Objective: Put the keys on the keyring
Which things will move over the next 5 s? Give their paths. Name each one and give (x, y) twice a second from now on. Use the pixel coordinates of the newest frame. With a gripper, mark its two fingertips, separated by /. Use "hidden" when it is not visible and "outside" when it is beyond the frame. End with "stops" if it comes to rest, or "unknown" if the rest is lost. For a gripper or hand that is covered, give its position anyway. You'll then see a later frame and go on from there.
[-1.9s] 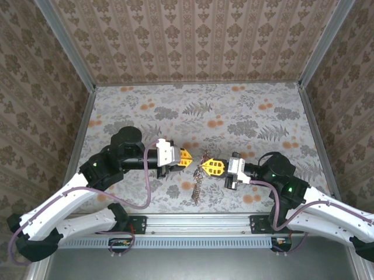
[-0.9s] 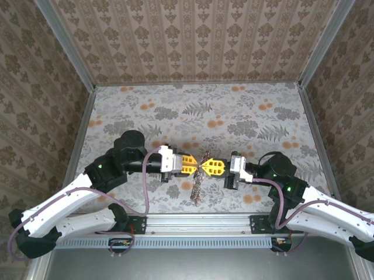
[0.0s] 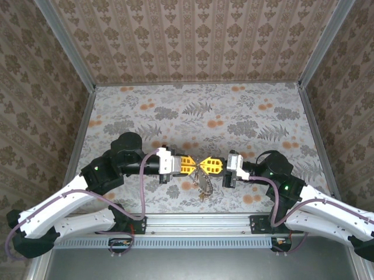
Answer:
metal key organizer with tagged keys: (202, 180) (201, 177) (200, 171) (197, 169) (196, 167) (198, 167) (198, 168) (198, 168) (196, 166) stops
robot's left gripper: (196, 166)/(195, 168) (196, 163)/(196, 163) (196, 159)/(196, 160) (194, 155)/(194, 156) stops
robot's right gripper: (200, 164)/(201, 163) (201, 162)/(201, 161) (204, 160)/(207, 151) (200, 160)/(202, 155) (198, 163)/(199, 159) (196, 160)/(196, 158) (198, 158)/(198, 158) (200, 163)/(202, 156) (194, 162)/(198, 153) (194, 157)/(197, 152) (193, 157)/(196, 154)

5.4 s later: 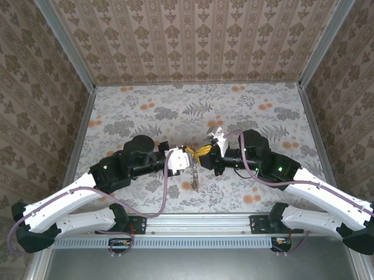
metal key organizer with tagged keys: (194, 166) (192, 166) (192, 164) (195, 165) (199, 175) (199, 183) stops
robot's left gripper: (192, 153)/(193, 154) (193, 154)/(193, 154) (193, 152)/(193, 153) (189, 145)/(190, 146) (187, 149)/(189, 159) (184, 146)/(187, 155) (185, 147)/(192, 159) (149, 137)/(168, 146) (105, 140)/(127, 136) (107, 141)/(127, 139) (112, 130)/(132, 130)
robot's right gripper: (194, 156)/(195, 155) (195, 156)/(195, 155) (197, 153)/(197, 153) (196, 147)/(196, 146) (194, 146)/(194, 146) (203, 144)/(206, 140) (218, 152)/(228, 147) (234, 142)/(254, 139) (248, 132)/(269, 131) (251, 129)/(272, 129) (250, 129)/(270, 129)

